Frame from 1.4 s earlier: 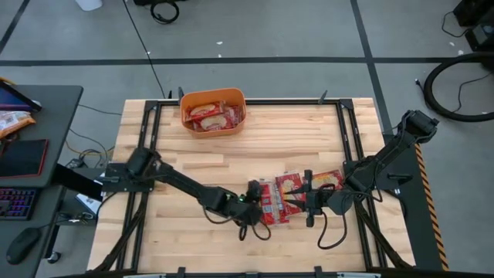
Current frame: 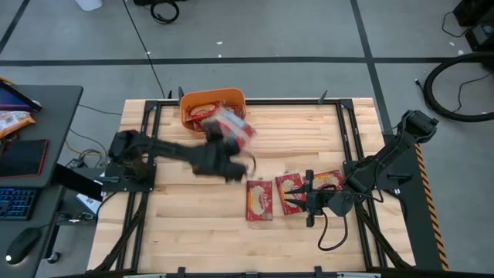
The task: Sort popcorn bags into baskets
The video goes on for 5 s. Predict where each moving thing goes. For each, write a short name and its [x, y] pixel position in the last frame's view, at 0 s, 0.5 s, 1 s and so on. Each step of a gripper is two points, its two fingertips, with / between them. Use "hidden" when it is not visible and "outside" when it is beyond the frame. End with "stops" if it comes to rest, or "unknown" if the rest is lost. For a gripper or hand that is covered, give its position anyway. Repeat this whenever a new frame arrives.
red popcorn bag: [231, 128] [222, 123] [213, 117] [208, 114] stops
red popcorn bag: [259, 201] [259, 201] [259, 201] [259, 201] [262, 201] [267, 200] [259, 172] [238, 146] [216, 119] [208, 110] [208, 110]
robot's left gripper: [220, 129]/[220, 129] [197, 108]/[198, 110] [234, 150]/[234, 156] [249, 188]/[244, 192] [255, 192]/[250, 196] [255, 197]/[255, 197] [250, 163]/[250, 163] [217, 107]/[217, 107] [215, 115]/[218, 120] [245, 154]/[246, 160] [245, 168]/[247, 175]
robot's right gripper: [284, 199]/[284, 193] [284, 200]/[284, 194] [285, 200]/[284, 193] [284, 200]/[284, 194] [284, 201]/[284, 195] [284, 201]/[284, 195] [284, 201]/[284, 195] [284, 201]/[284, 195] [284, 201]/[284, 195] [289, 203]/[289, 197] [293, 207]/[293, 202]

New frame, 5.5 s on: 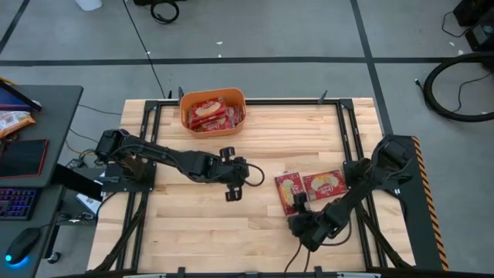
red popcorn bag: [292, 194] [291, 193] [290, 195] [285, 200] [280, 204] [263, 185] [227, 133] [209, 110] stops
red popcorn bag: [324, 185] [324, 185] [324, 185] [324, 185] [324, 185] [324, 185] [324, 185] [324, 185] [324, 185] [294, 186] [249, 187]
robot's left gripper: [243, 171]/[245, 177] [243, 171]/[244, 178] [255, 194]/[254, 202] [272, 193]/[269, 204] [273, 196]/[272, 203] [255, 191]/[254, 193] [216, 129]/[217, 131] [198, 108]/[200, 111] [220, 118]/[223, 126] [220, 154]/[222, 163] [236, 180]/[238, 188]
robot's right gripper: [288, 220]/[287, 210] [287, 214]/[286, 205] [285, 214]/[285, 213] [282, 217]/[282, 217] [276, 215]/[276, 214] [282, 206]/[282, 200] [283, 202]/[283, 195] [288, 206]/[288, 200] [323, 193]/[324, 187] [317, 190]/[318, 184] [280, 190]/[280, 184]

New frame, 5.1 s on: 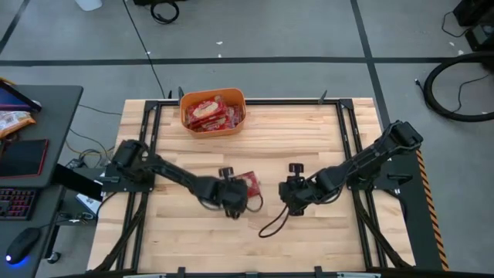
red popcorn bag: [239, 187] [239, 187] [239, 187] [237, 175] [233, 146] [229, 117] [223, 104] [216, 101] [212, 99] [211, 104] [209, 111]
robot's left gripper: [238, 185]/[240, 194] [237, 199]/[239, 208] [231, 200]/[233, 208] [226, 195]/[227, 202] [226, 189]/[226, 189] [229, 136]/[229, 136] [198, 107]/[198, 107] [200, 110]/[202, 116] [203, 98]/[206, 102] [206, 106]/[209, 110] [213, 114]/[216, 119]
robot's right gripper: [282, 191]/[282, 185] [286, 195]/[286, 188] [282, 196]/[283, 190] [282, 197]/[282, 190] [283, 200]/[283, 193] [283, 199]/[283, 193] [285, 200]/[285, 194] [287, 199]/[287, 192] [281, 203]/[281, 196] [280, 203]/[280, 196] [284, 198]/[284, 192]

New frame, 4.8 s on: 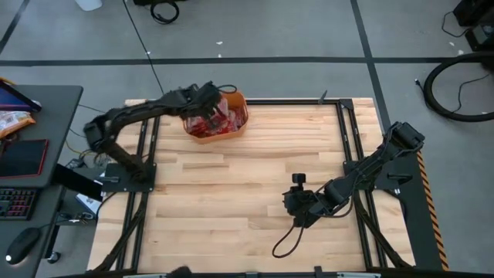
robot's left gripper: [209, 105]/[212, 110] [211, 136]/[213, 141] [202, 145]/[204, 150] [196, 149]/[197, 154] [195, 155]/[195, 160] [194, 157]/[194, 158] stops
robot's right gripper: [282, 201]/[282, 195] [287, 192]/[287, 187] [295, 180]/[295, 177] [303, 173]/[302, 171] [309, 169]/[308, 167] [310, 163]/[310, 160] [311, 154]/[311, 152] stops

